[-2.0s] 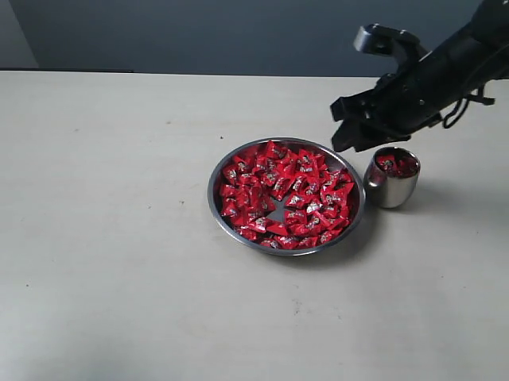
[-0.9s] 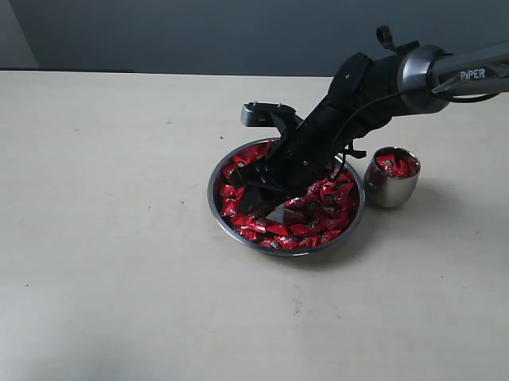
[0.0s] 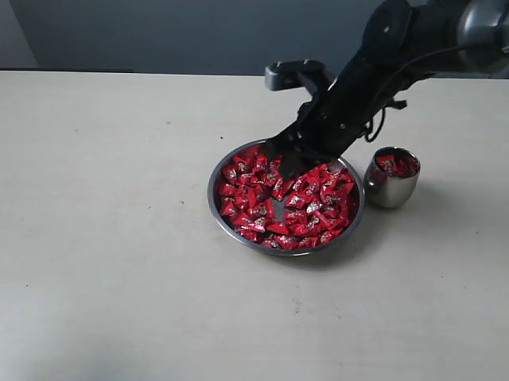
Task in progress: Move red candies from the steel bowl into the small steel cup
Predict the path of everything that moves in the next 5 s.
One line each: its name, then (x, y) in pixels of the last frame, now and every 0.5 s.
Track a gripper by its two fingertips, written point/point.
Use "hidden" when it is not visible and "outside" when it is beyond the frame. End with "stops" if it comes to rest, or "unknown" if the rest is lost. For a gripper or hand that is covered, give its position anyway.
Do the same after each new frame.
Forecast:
red wrapped candy: hidden (390, 138) (402, 152) (398, 156) stops
red wrapped candy: (262, 210) (262, 210) (262, 210) (262, 210) (262, 210) (262, 210) (263, 211) (273, 195) (303, 163) (380, 129) (394, 149)
robot's right gripper: (282, 175)/(292, 172) (387, 138)/(398, 138) (392, 150)/(402, 150) (378, 124)/(400, 126) (273, 172)/(293, 169) (245, 210)/(271, 210) (257, 212)/(281, 209) (256, 218)/(259, 219) (298, 168)/(299, 168) (395, 128)/(397, 128) (402, 151)/(403, 151)

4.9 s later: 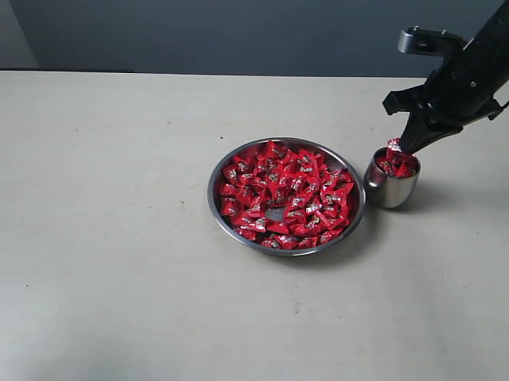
red wrapped candy: (395, 148) (390, 156) (390, 160) (390, 164) stops
red wrapped candy: (296, 201) (296, 201) (296, 201) (296, 201) (293, 200) (304, 168) (342, 127) (385, 141) (397, 150) stops
robot's right gripper: (403, 149)/(404, 149) (398, 150)/(406, 150) (383, 128)/(401, 129) (270, 183)/(293, 179) (266, 202)/(289, 198) (272, 172)/(281, 171) (389, 126)/(399, 125) (399, 149)/(409, 149) (391, 157)/(408, 157) (405, 130)/(427, 129) (470, 71)/(471, 71)

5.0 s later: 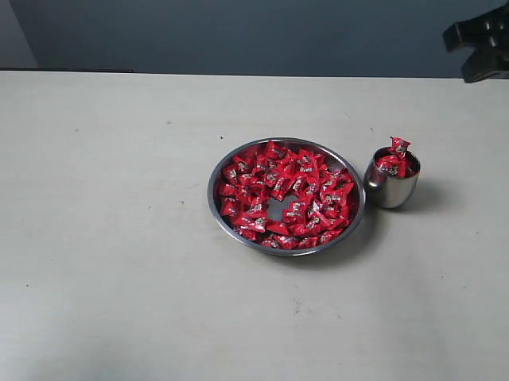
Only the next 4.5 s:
robot's right gripper: (470, 71)/(471, 71) outside outside outside outside outside outside stops

